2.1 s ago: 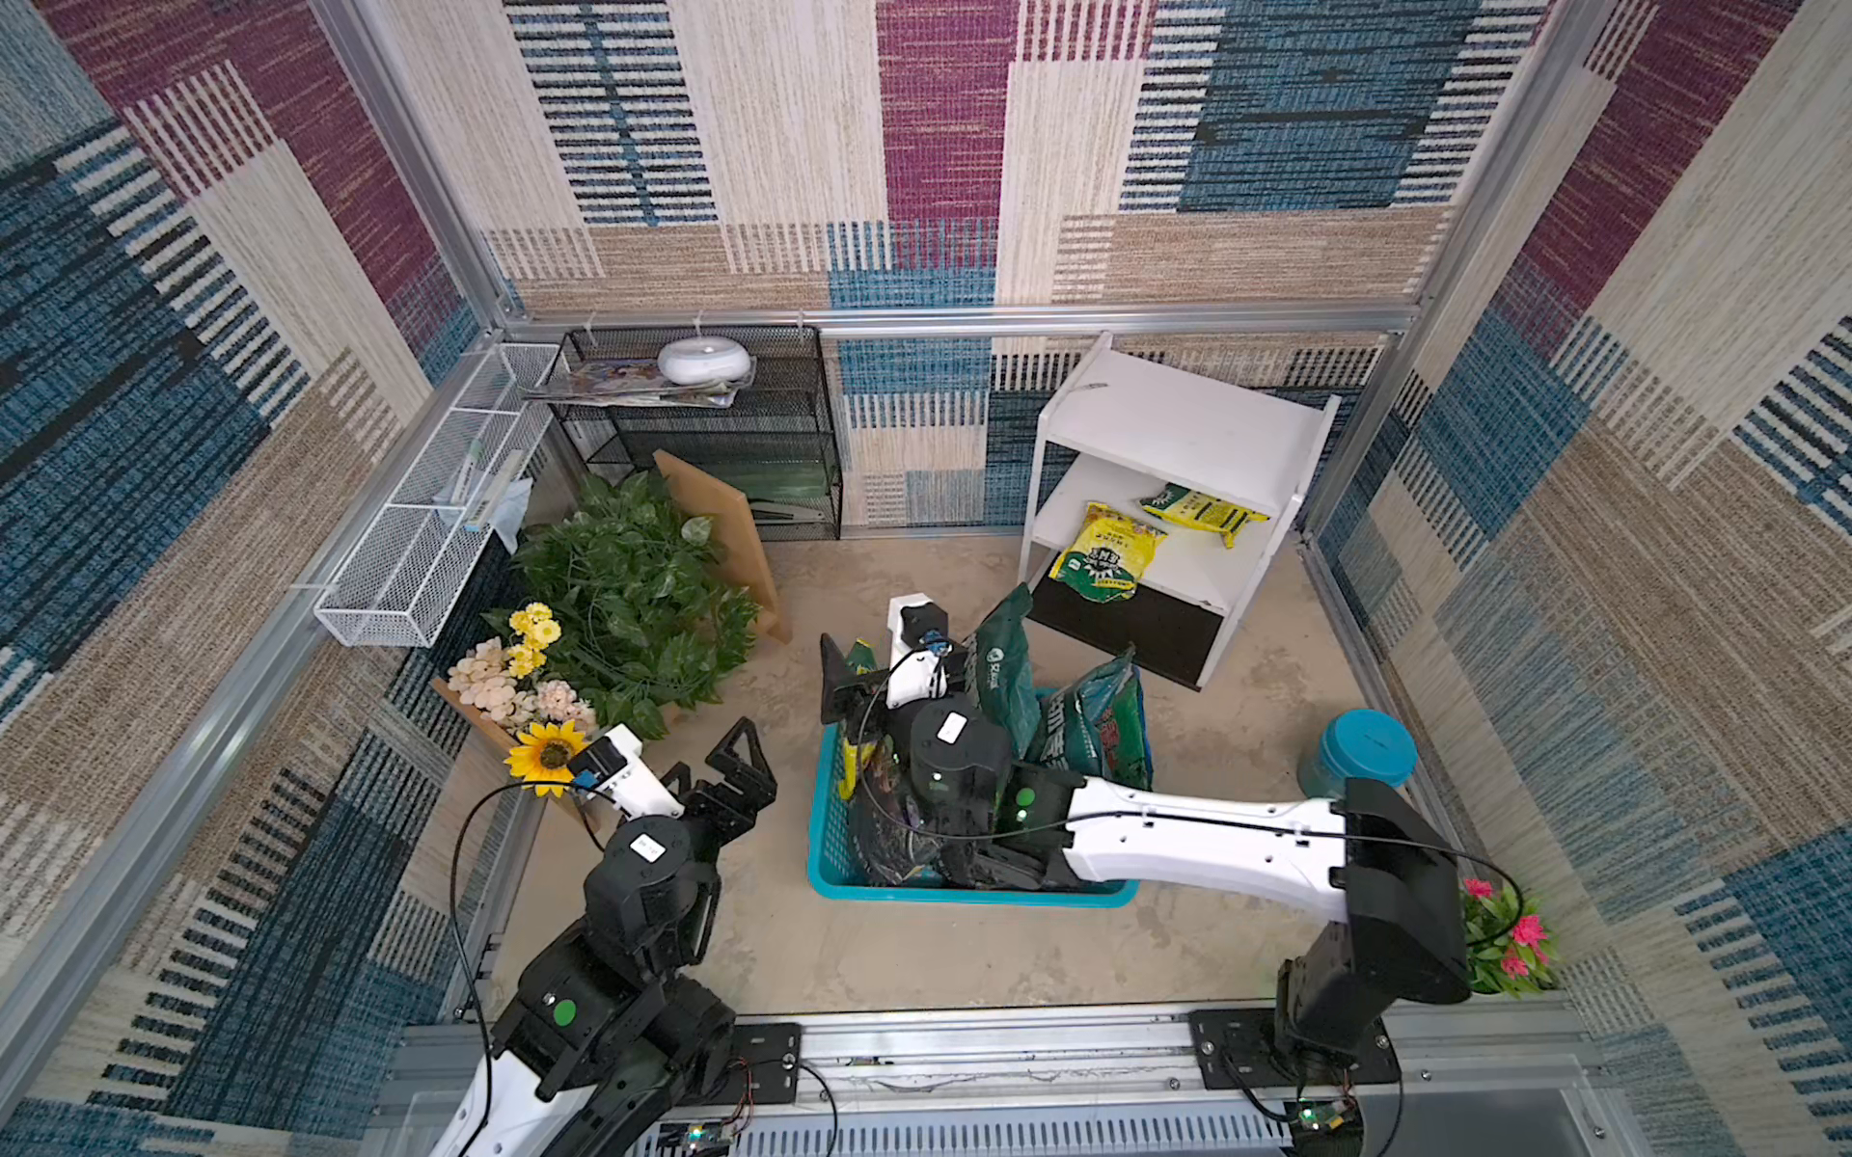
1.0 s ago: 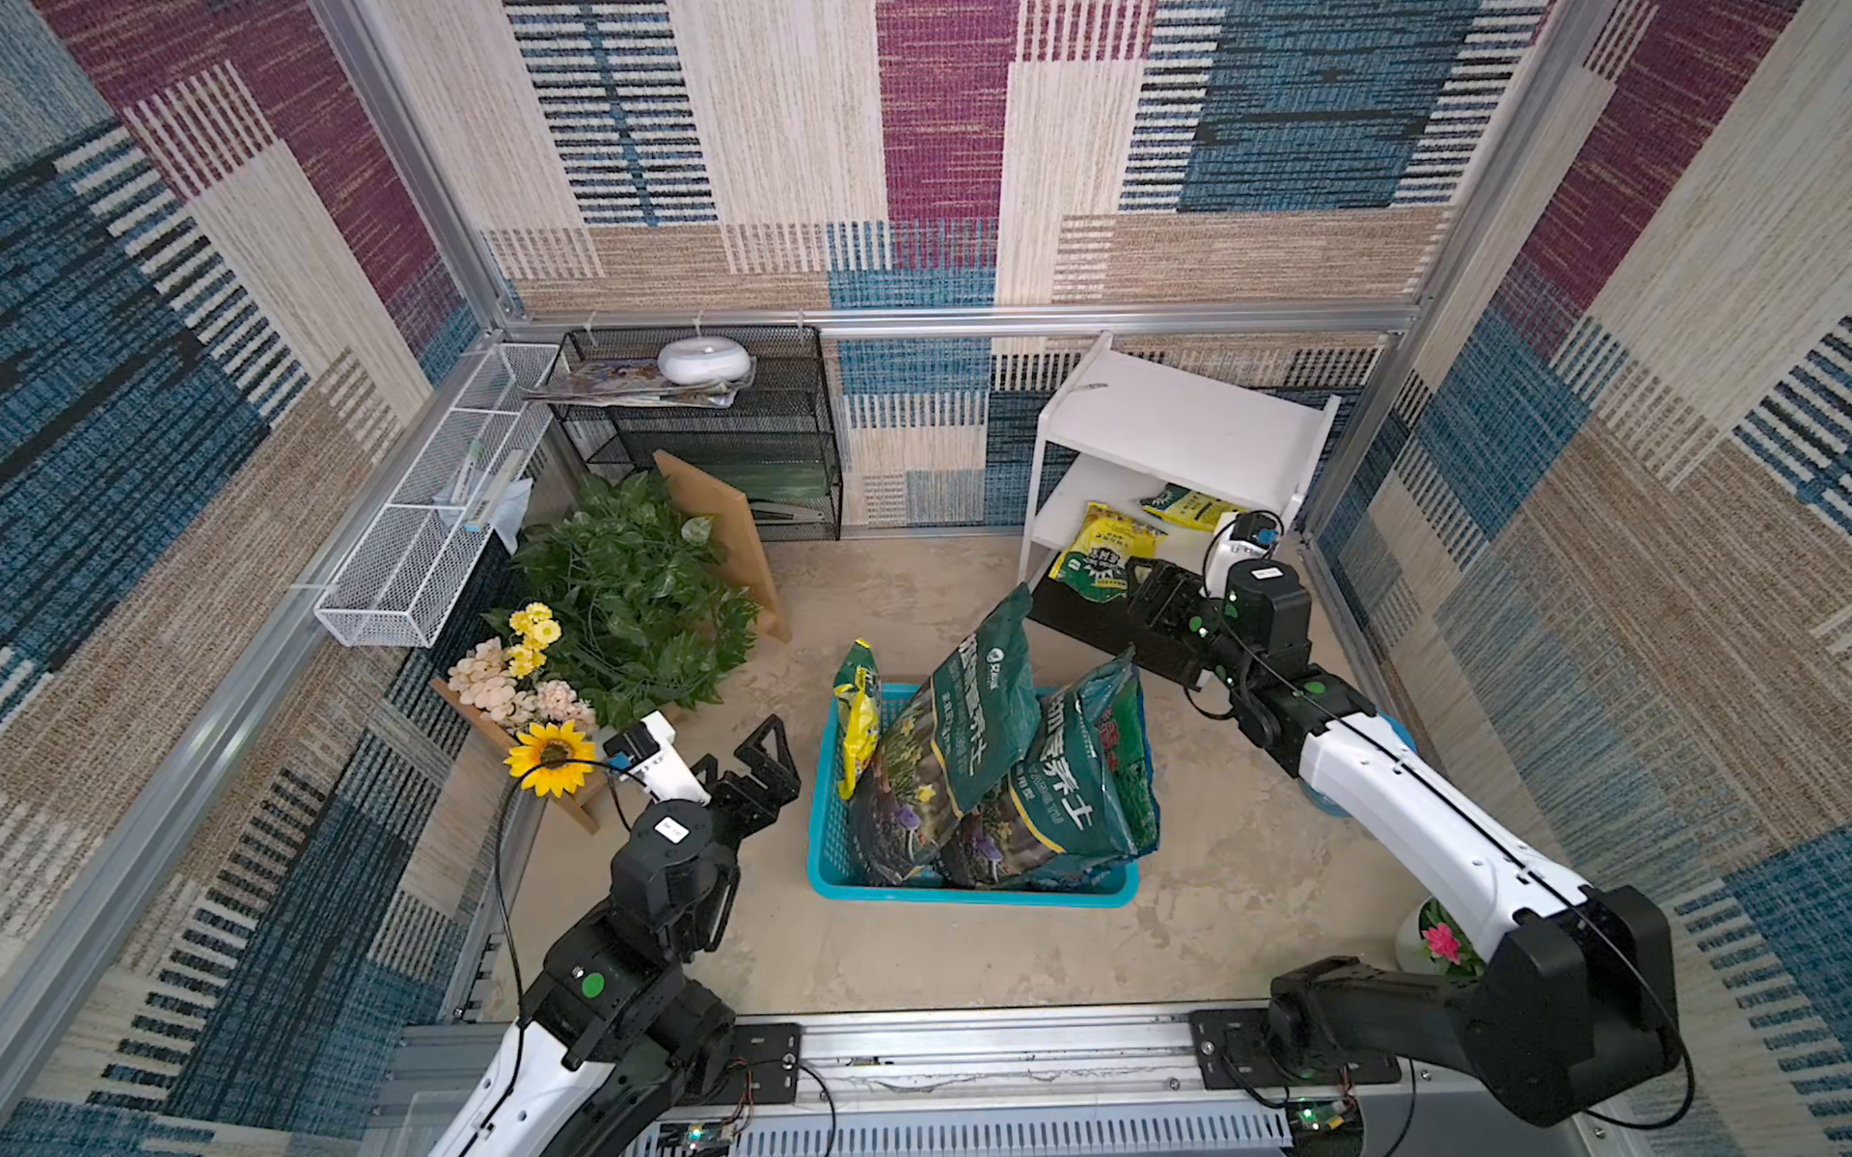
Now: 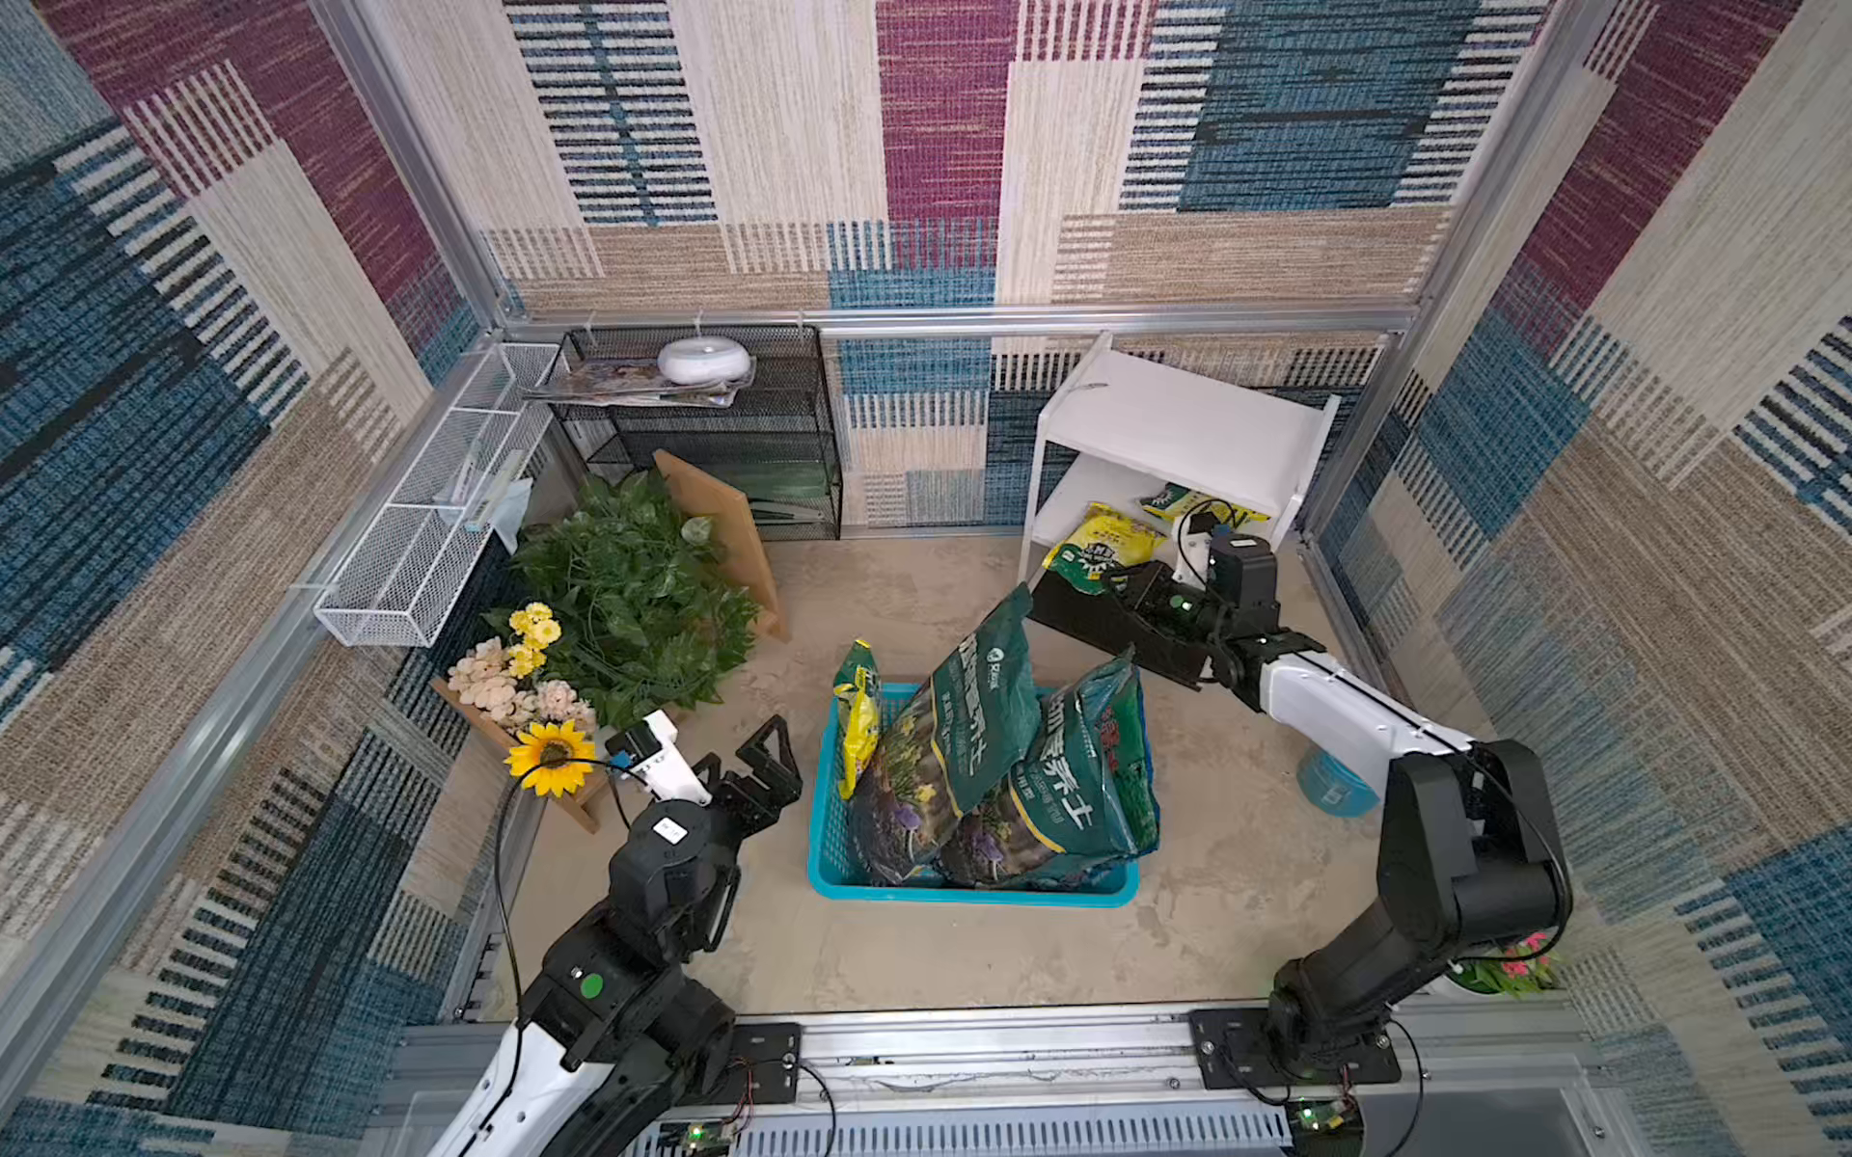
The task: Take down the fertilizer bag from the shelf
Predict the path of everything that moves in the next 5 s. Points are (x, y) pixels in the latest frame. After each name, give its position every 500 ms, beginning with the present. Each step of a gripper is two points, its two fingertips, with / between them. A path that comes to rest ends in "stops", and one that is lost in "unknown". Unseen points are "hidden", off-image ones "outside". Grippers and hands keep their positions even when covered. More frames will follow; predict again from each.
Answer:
yellow and green fertilizer bag: (1102, 550) (1089, 547) (1030, 523) (939, 565) (866, 658) (845, 714) (840, 767) (842, 804) stops
robot's left gripper: (716, 756)/(781, 720) (713, 755)/(777, 720) (708, 755)/(772, 719) (696, 757)/(759, 720) (686, 762)/(749, 722) stops
robot's right gripper: (1103, 575)/(1109, 581) (1116, 560)/(1117, 561) (1082, 516)/(1083, 516) (934, 543)/(936, 543) (899, 670)/(901, 669) (848, 716)/(850, 716) (844, 760)/(846, 760) (844, 789)/(846, 789) (850, 799)/(852, 799) (805, 775)/(860, 779) (941, 648)/(1004, 646)

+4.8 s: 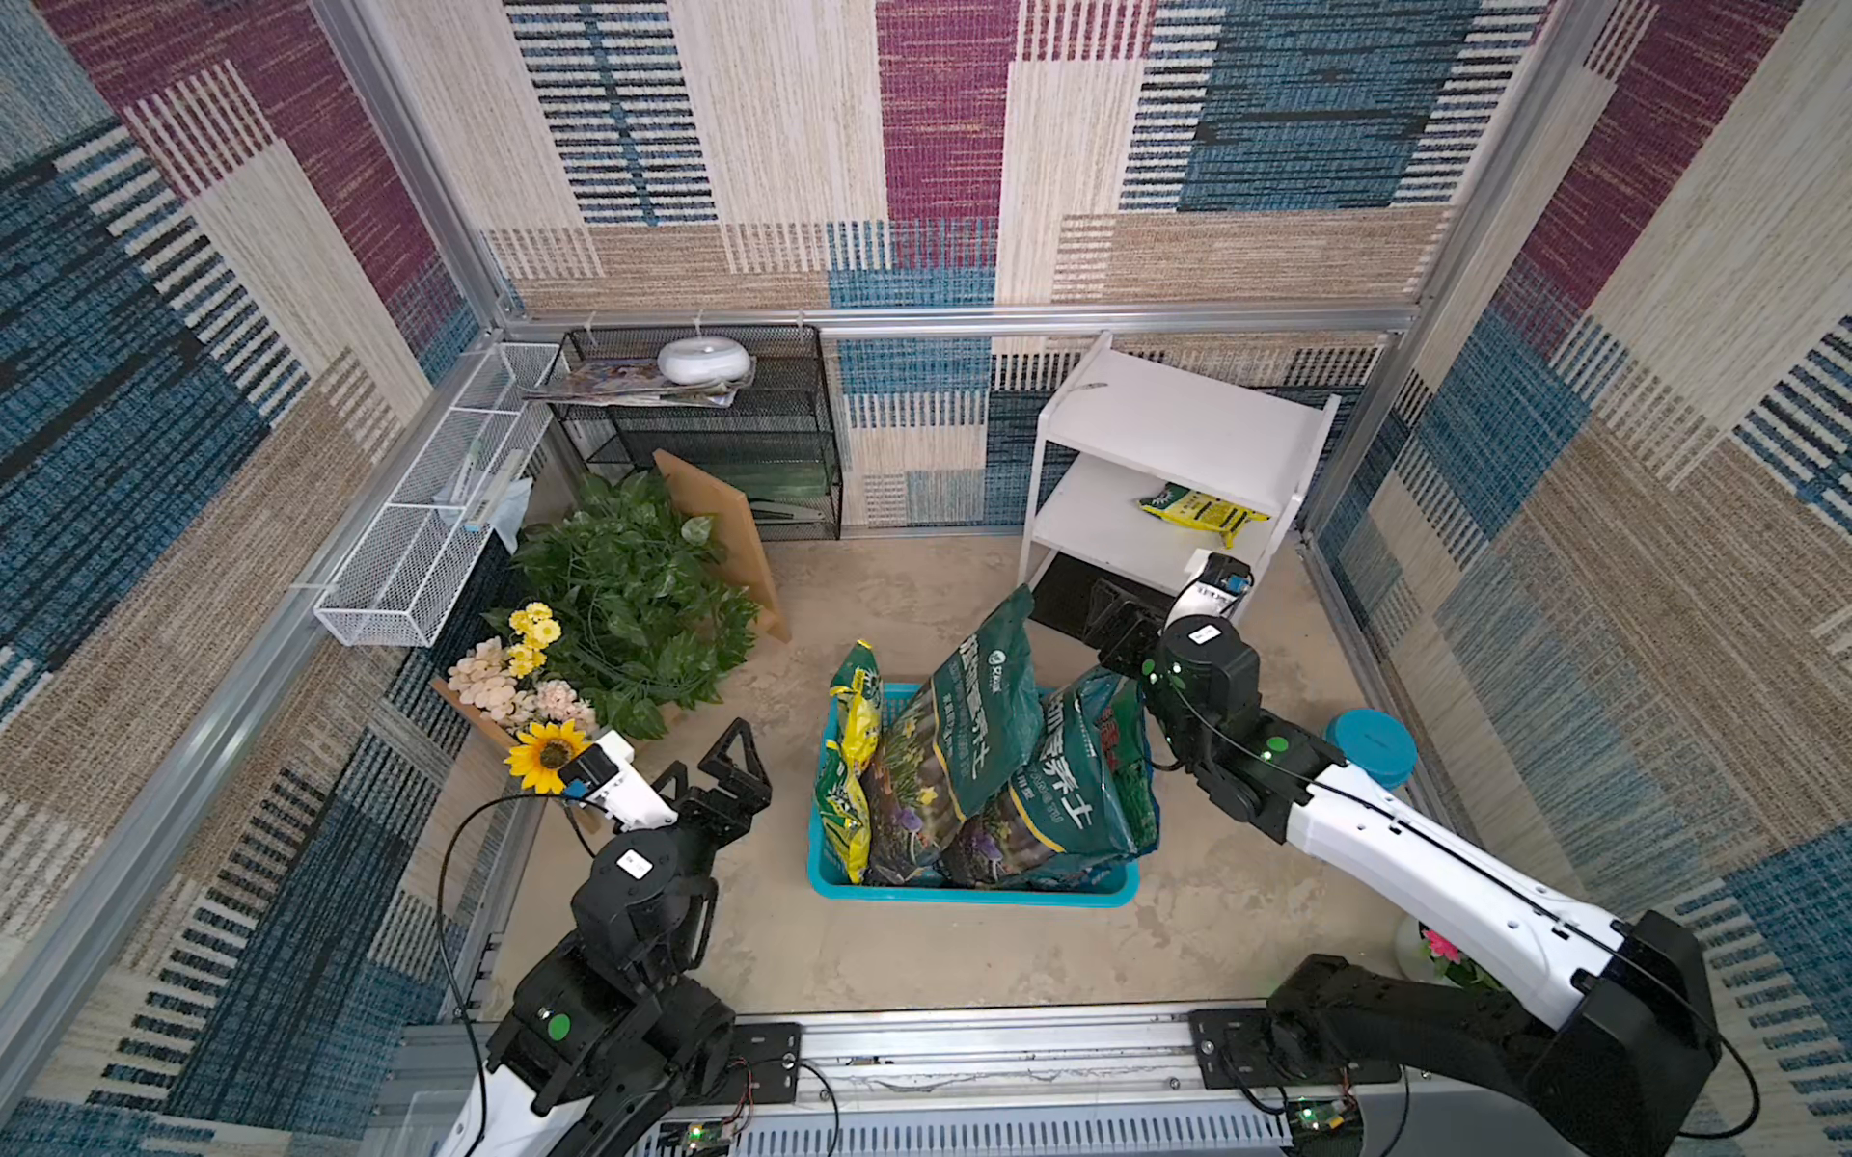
white tiered shelf: (1169, 509) (1169, 509) (1169, 509) (1169, 509) (1169, 509) (1179, 502) (1189, 495) stops
robot's right gripper: (854, 714)/(918, 707) (1141, 573)/(1195, 597) (1114, 577)/(1161, 608) (1144, 552)/(1186, 591) (1167, 518)/(1205, 565) (1190, 493)/(1226, 542) (1170, 544)/(1208, 586) (1178, 508)/(1228, 545) (1192, 501)/(1241, 537) (1205, 502)/(1249, 540) (1199, 532)/(1247, 567)

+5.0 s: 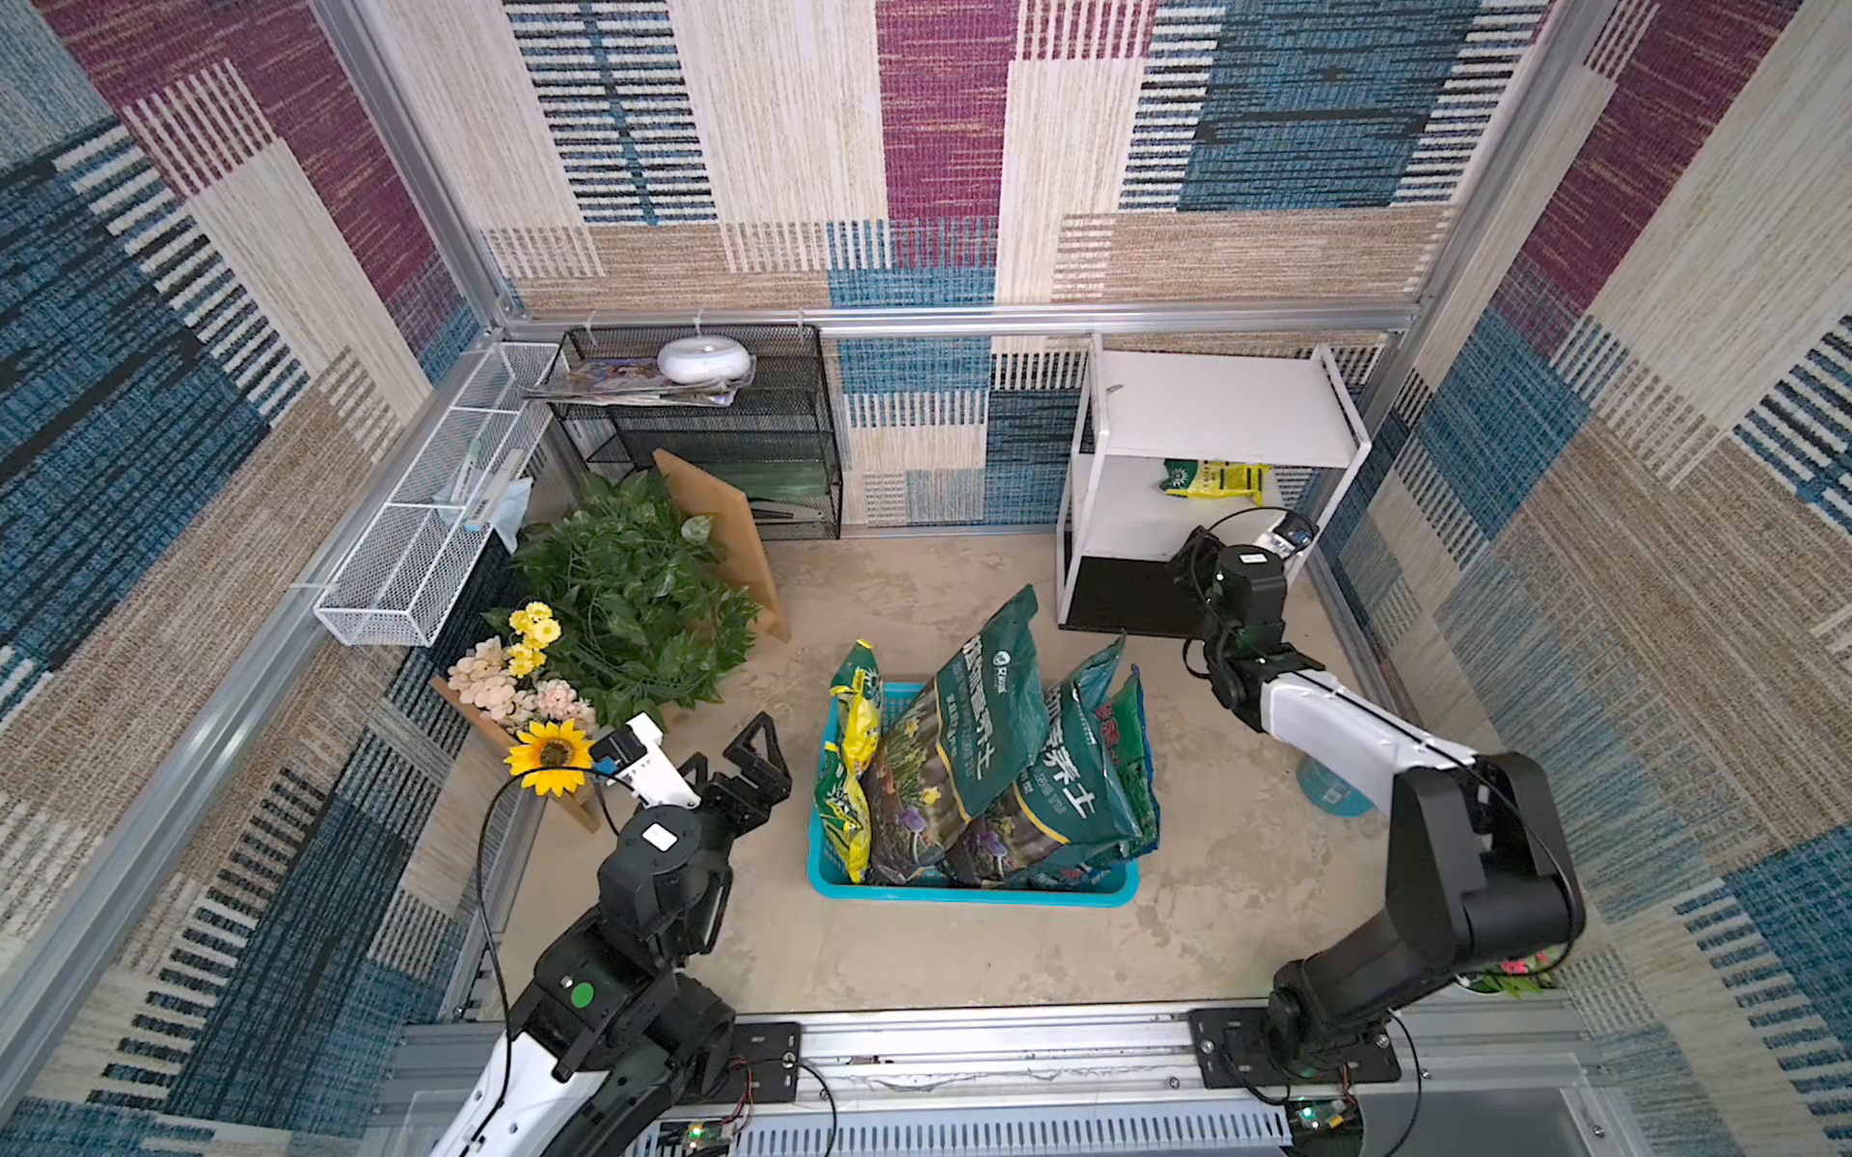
robot's left gripper: (703, 756)/(767, 718) (701, 756)/(764, 719) (712, 756)/(774, 720) (717, 756)/(779, 720) (737, 754)/(797, 720) stops
robot's right gripper: (1199, 532)/(1247, 567) (1356, 507)/(1399, 554) (1393, 541)/(1424, 590) (1367, 562)/(1393, 606) (1367, 515)/(1399, 554) (1337, 501)/(1367, 538) (1312, 559)/(1328, 595) (1361, 499)/(1366, 521) (1319, 468)/(1321, 488) (1286, 449)/(1289, 469) (1261, 444)/(1270, 463)

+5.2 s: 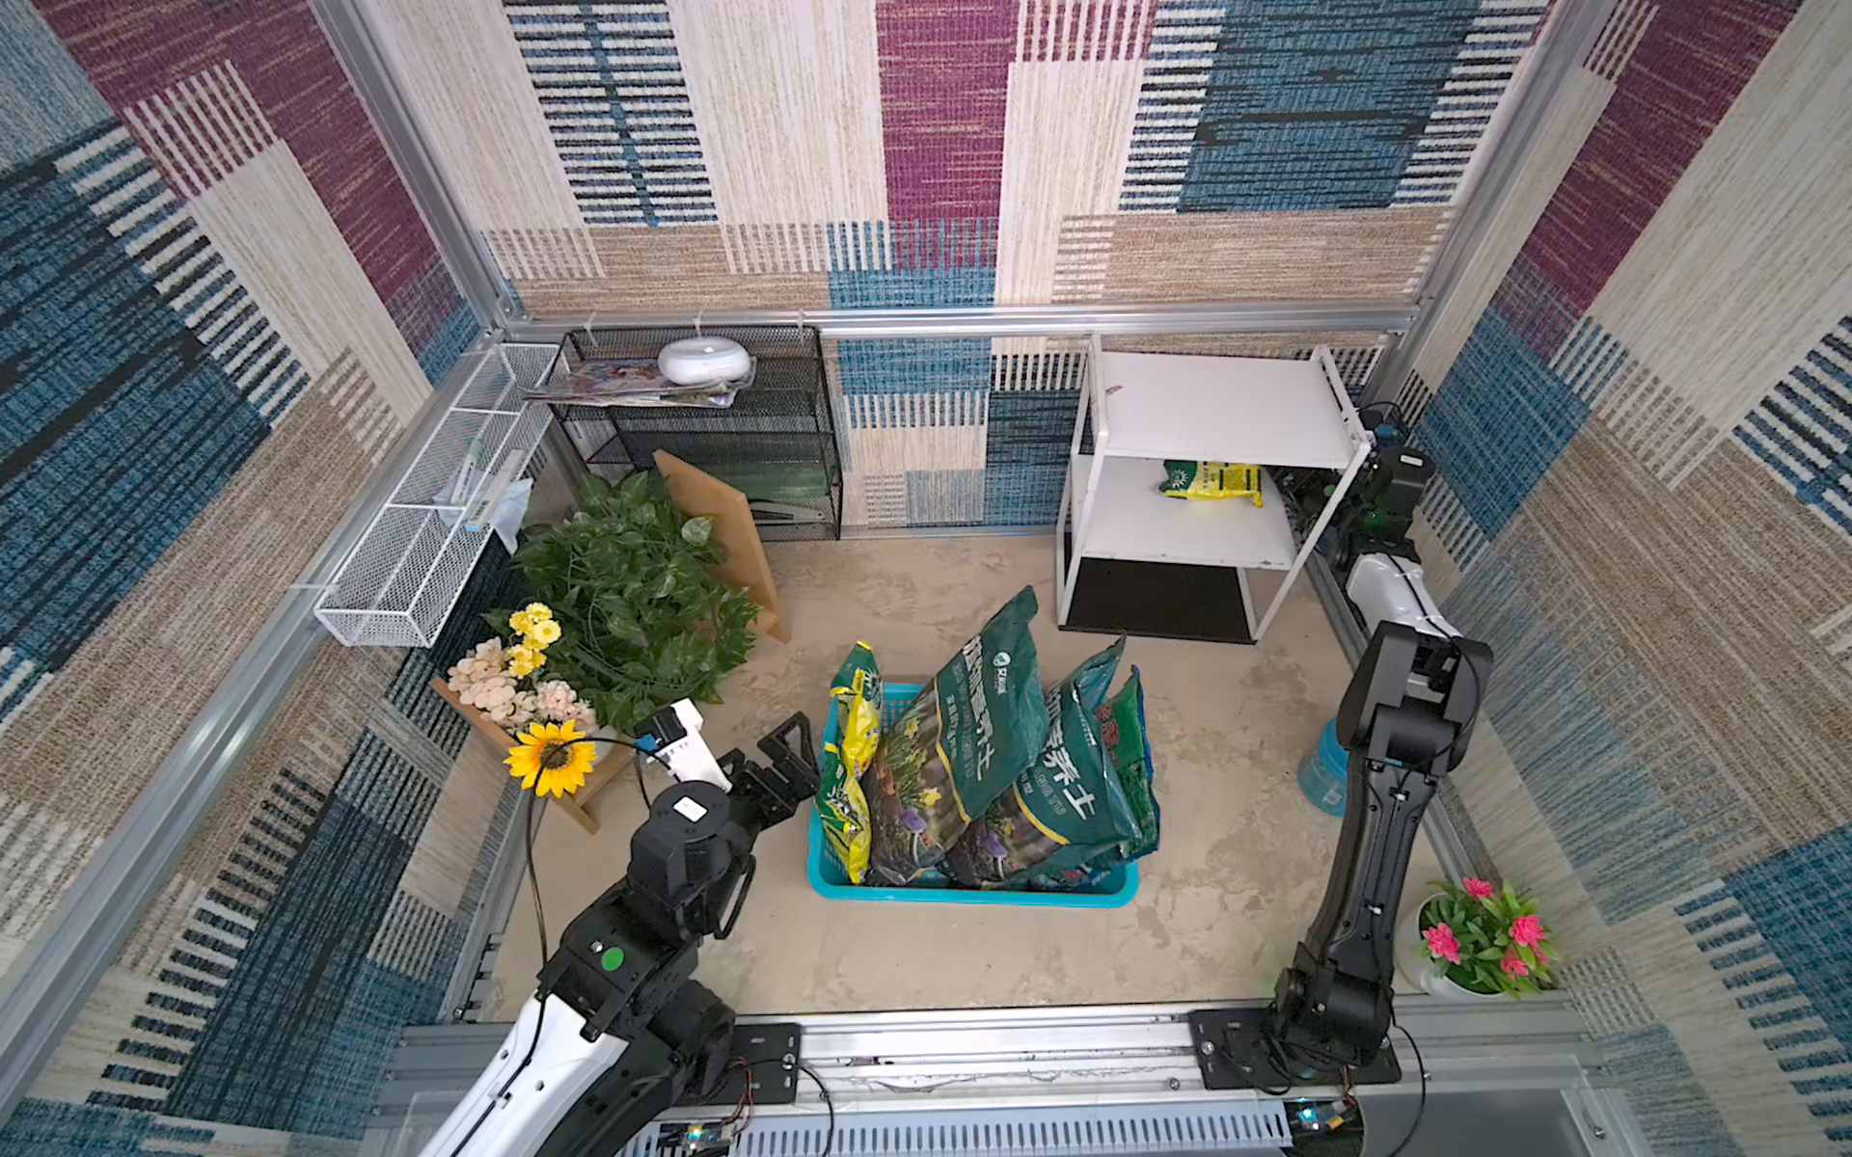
yellow and green fertilizer bag: (1213, 477) (1220, 484) (1233, 495) (1322, 538) (1364, 579) (1321, 608) (1246, 612) (1079, 609) (918, 685) (903, 725) (881, 741)
robot's left gripper: (741, 751)/(804, 718) (741, 751)/(804, 718) (738, 751)/(800, 717) (737, 751)/(799, 717) (735, 750)/(797, 717) (728, 750)/(790, 717) (724, 750)/(786, 715) (721, 751)/(783, 716) (693, 760)/(752, 722) stops
robot's right gripper: (1254, 438)/(1265, 457) (1252, 446)/(1256, 451) (1282, 470)/(1282, 471) (1354, 500)/(1355, 501) (1404, 528)/(1405, 529) (1364, 571)/(1365, 572) (1303, 546)/(1304, 546) (1073, 514)/(1074, 514) (900, 620)/(901, 619) (896, 660)/(898, 660) (885, 695)/(886, 695)

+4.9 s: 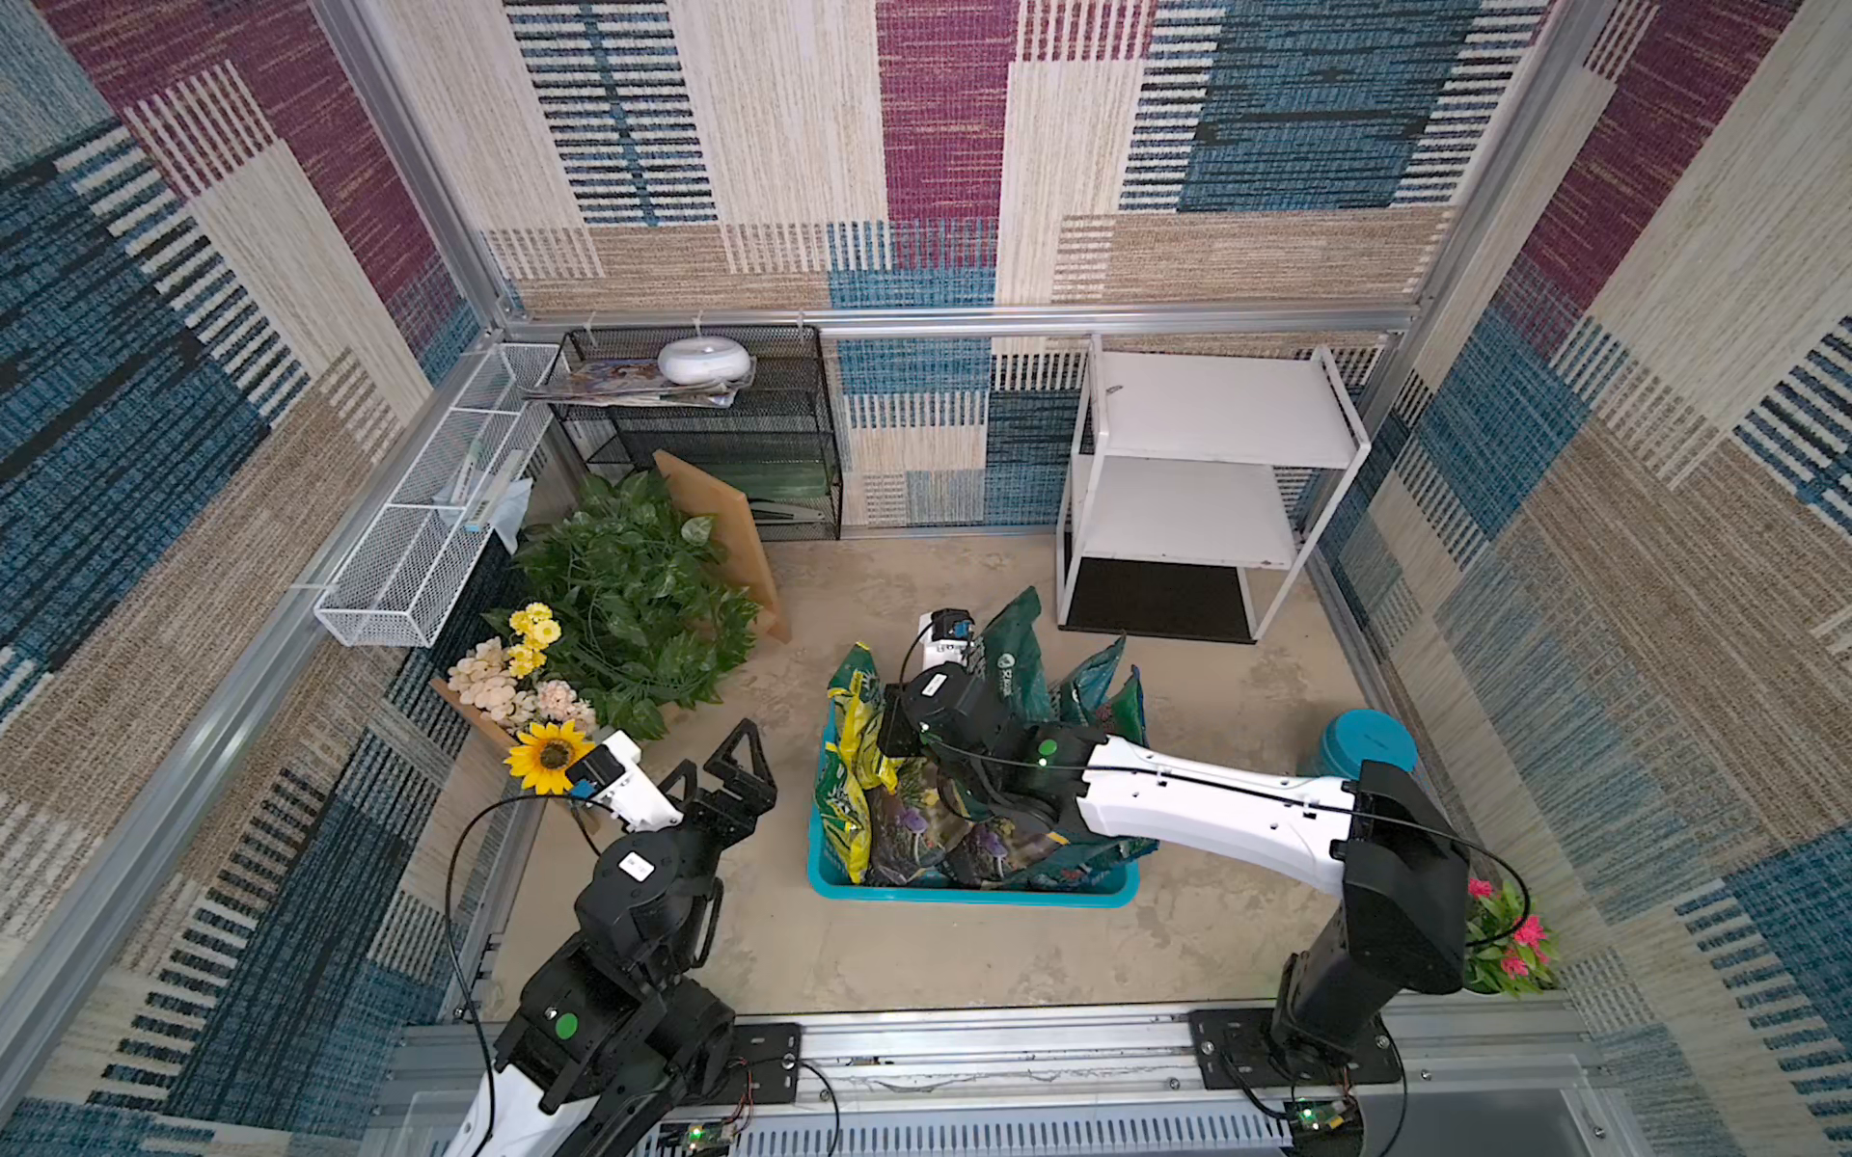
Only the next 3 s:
robot's left gripper: (692, 762)/(751, 724) (691, 762)/(751, 724) (697, 756)/(776, 732) (683, 739)/(766, 730) (652, 734)/(728, 713) (691, 690)/(763, 682) (697, 698)/(768, 690)
robot's right gripper: (887, 691)/(889, 692) (856, 668)/(916, 665) (1261, 606)/(1354, 633) (1297, 689)/(1381, 730) (1266, 658)/(1343, 687) (1217, 674)/(1293, 684) (1213, 674)/(1288, 682)

